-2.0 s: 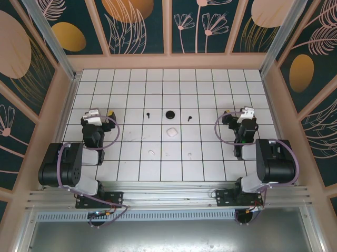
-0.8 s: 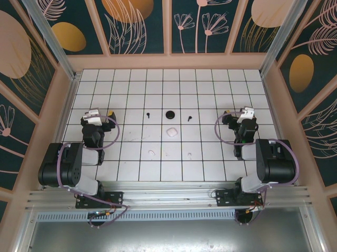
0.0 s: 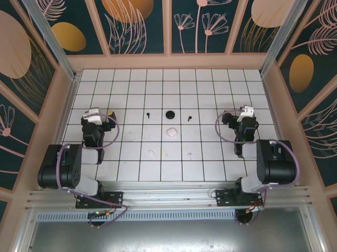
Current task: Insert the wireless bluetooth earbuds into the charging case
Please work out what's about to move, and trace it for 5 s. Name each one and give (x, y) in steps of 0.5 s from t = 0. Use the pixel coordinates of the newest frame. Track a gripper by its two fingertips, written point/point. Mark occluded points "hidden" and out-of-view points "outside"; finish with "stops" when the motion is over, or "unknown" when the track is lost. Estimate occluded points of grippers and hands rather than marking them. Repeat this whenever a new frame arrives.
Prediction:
white charging case: (172, 132) (172, 132) (172, 132) (172, 132) (172, 132) (172, 124) (174, 104) (173, 103) (172, 100) (168, 99) (170, 107)
robot's left gripper: (91, 114)/(109, 111) (90, 105)/(106, 101) (123, 127)/(137, 125) (128, 132)/(142, 130) (128, 131)/(141, 129) (135, 117)/(145, 120) (157, 105)/(167, 112) (169, 100)/(176, 106) (171, 101)/(174, 103) (166, 100)/(167, 102) (169, 109)/(169, 111)
robot's right gripper: (228, 111)/(246, 114) (205, 101)/(222, 102) (171, 129)/(186, 124) (168, 131)/(180, 127) (169, 133)/(178, 130) (170, 119)/(177, 120) (172, 99)/(177, 103) (172, 97)/(176, 103) (173, 94)/(181, 102) (177, 103)/(187, 98) (173, 117)/(179, 107)

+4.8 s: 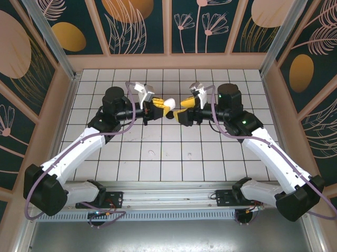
white charging case: (169, 104) (171, 112) (171, 112) (171, 112) (170, 108) (168, 104) (164, 106) (162, 108) (163, 115) (160, 117) (151, 122)
robot's left gripper: (168, 105)/(169, 107) (170, 113)/(170, 115) (171, 117)/(171, 118) (170, 113)/(171, 119) (155, 102)/(161, 108) (163, 106)/(165, 112) (162, 107)/(164, 113) (162, 109)/(163, 111) (162, 117)/(163, 119) (159, 118)/(160, 121) (151, 124)/(152, 126)
robot's right gripper: (174, 113)/(181, 104) (175, 116)/(180, 107) (174, 116)/(176, 110) (173, 115)/(173, 113) (176, 105)/(177, 104) (168, 105)/(169, 105) (166, 106)/(167, 106) (164, 108)/(165, 106) (165, 102)/(169, 101) (180, 104)/(187, 105) (193, 137)/(199, 138)

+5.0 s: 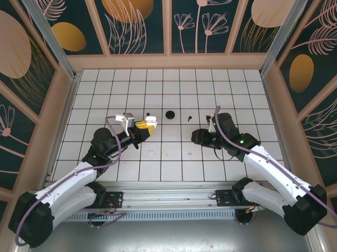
white charging case: (151, 122) (158, 128) (163, 134) (162, 135) (161, 134) (159, 134) (159, 134) (162, 130) (161, 127) stops
white earbud: (190, 155) (190, 155) (190, 155) hidden hidden hidden hidden (178, 118) (170, 121) (167, 122) (164, 123)
robot's left gripper: (151, 124)/(152, 126) (157, 131)/(158, 132) (163, 136)/(164, 137) (162, 137)/(163, 138) (162, 137)/(163, 139) (158, 135)/(159, 137) (157, 136)/(158, 138) (162, 132)/(163, 134) (161, 129)/(162, 131) stops
robot's right gripper: (193, 137)/(199, 138) (192, 149)/(199, 150) (188, 152)/(195, 152) (187, 154)/(191, 153) (188, 154)/(190, 153) (188, 147)/(189, 146) (187, 129)/(188, 129) (181, 114)/(181, 113) (173, 117)/(173, 117) (167, 119)/(168, 119) (166, 119)/(167, 119)

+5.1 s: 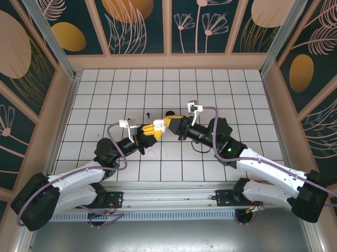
white charging case: (159, 125) (158, 125) (157, 125) (156, 125) (157, 125) (157, 126) (157, 126) (155, 128) (143, 133) (142, 139) (139, 138)
white earbud: (164, 123) (162, 124) (160, 124) (160, 125) (160, 125) (159, 126) (159, 126) (157, 128) (146, 133) (144, 139) (142, 138)
robot's left gripper: (159, 128)/(160, 130) (159, 127)/(160, 129) (157, 127)/(158, 129) (157, 127)/(158, 129) (157, 128)/(158, 130) (158, 128)/(159, 130) (157, 128)/(158, 130) (155, 129)/(156, 132) (144, 135)/(145, 137) (142, 140)/(143, 142) (140, 139)/(142, 141)
robot's right gripper: (166, 119)/(166, 119) (163, 121)/(164, 120) (162, 122)/(163, 121) (162, 122)/(163, 122) (161, 123)/(163, 122) (160, 125)/(163, 123) (160, 127)/(164, 125) (170, 123)/(175, 121) (165, 131)/(170, 131) (156, 139)/(160, 138) (153, 147)/(157, 145)

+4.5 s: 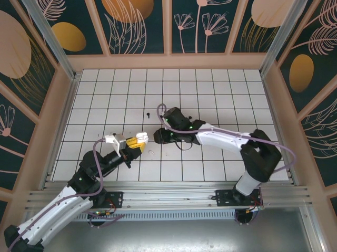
white charging case: (142, 139) (139, 138) (137, 138) (136, 138) (136, 138) (136, 138) (139, 137) (145, 135) (154, 132) (162, 128) (167, 126)
white earbud: (144, 139) (142, 138) (140, 138) (139, 138) (139, 138) (139, 138) (141, 137) (148, 135) (156, 132) (165, 128) (169, 126)
robot's left gripper: (142, 140)/(143, 142) (140, 139)/(142, 141) (137, 139)/(139, 140) (136, 139)/(138, 141) (137, 140)/(138, 141) (136, 140)/(138, 141) (138, 139)/(139, 140) (145, 137)/(146, 139) (153, 133)/(154, 135) (162, 129)/(164, 131) (169, 128)/(170, 129)
robot's right gripper: (156, 138)/(161, 138) (153, 146)/(157, 145) (147, 151)/(152, 149) (147, 152)/(152, 149) (148, 153)/(152, 150) (150, 151)/(153, 150) (162, 146)/(164, 145) (174, 132)/(176, 132) (179, 118)/(181, 117) (182, 110)/(184, 110) (176, 110)/(178, 110)

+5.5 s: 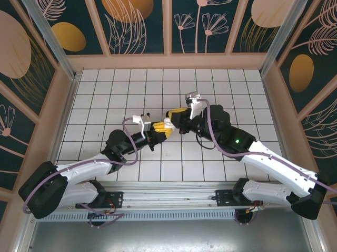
white charging case: (169, 124) (168, 123) (168, 122) (168, 122) (167, 122) (166, 123) (165, 123) (164, 124) (163, 124) (162, 122) (160, 120)
white earbud: (171, 125) hidden hidden hidden hidden hidden hidden hidden hidden hidden (162, 121)
white earbud: (169, 120) (166, 120) (166, 120) (164, 120) (164, 121) (163, 121) (162, 121) (161, 122) hidden hidden (158, 119)
robot's left gripper: (169, 126)/(170, 128) (170, 125)/(171, 127) (169, 125)/(170, 127) (168, 124)/(170, 126) (168, 124)/(169, 126) (167, 124)/(168, 126) (166, 124)/(167, 126) (165, 125)/(166, 127) (164, 125)/(165, 127) (163, 123)/(164, 125) (160, 122)/(162, 124)
robot's right gripper: (171, 113)/(173, 112) (169, 115)/(171, 114) (168, 116)/(170, 115) (166, 118)/(168, 117) (166, 118)/(168, 117) (165, 118)/(168, 117) (164, 119)/(167, 118) (162, 120)/(166, 119) (160, 120)/(165, 119) (160, 120)/(165, 118) (165, 121)/(170, 120)

